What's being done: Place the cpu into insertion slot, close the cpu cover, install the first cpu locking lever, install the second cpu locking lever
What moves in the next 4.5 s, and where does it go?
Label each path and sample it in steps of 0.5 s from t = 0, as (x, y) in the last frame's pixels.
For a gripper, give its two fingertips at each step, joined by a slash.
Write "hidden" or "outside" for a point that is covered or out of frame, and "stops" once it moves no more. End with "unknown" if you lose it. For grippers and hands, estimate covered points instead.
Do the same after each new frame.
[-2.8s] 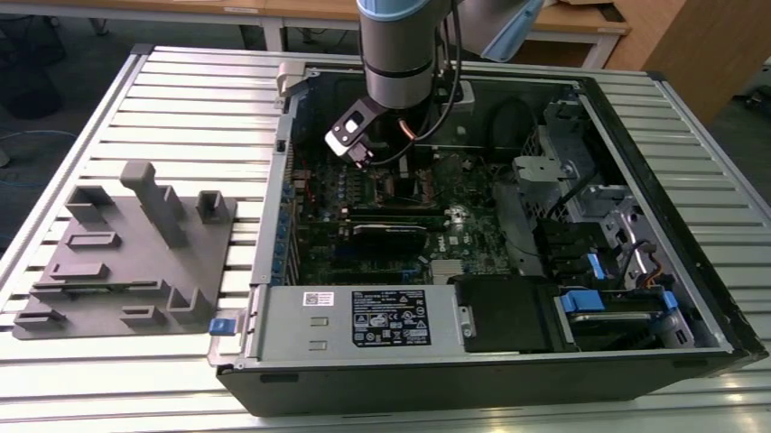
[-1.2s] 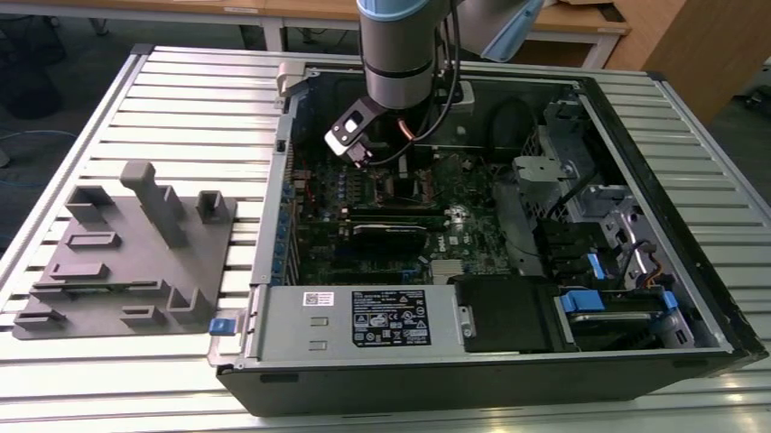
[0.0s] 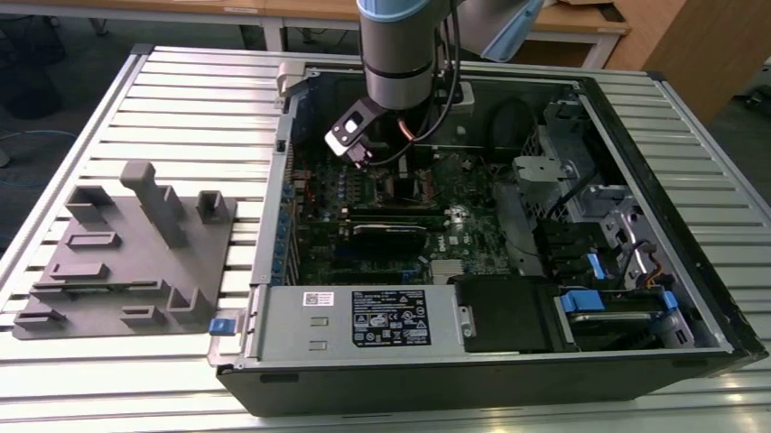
gripper: (405, 209)/(403, 187) (405, 210)/(403, 185) (405, 207)/(403, 182) (406, 203)/(404, 177) (406, 202)/(404, 177) (406, 202)/(404, 176) (406, 198)/(404, 181) (405, 194)/(405, 186) stops

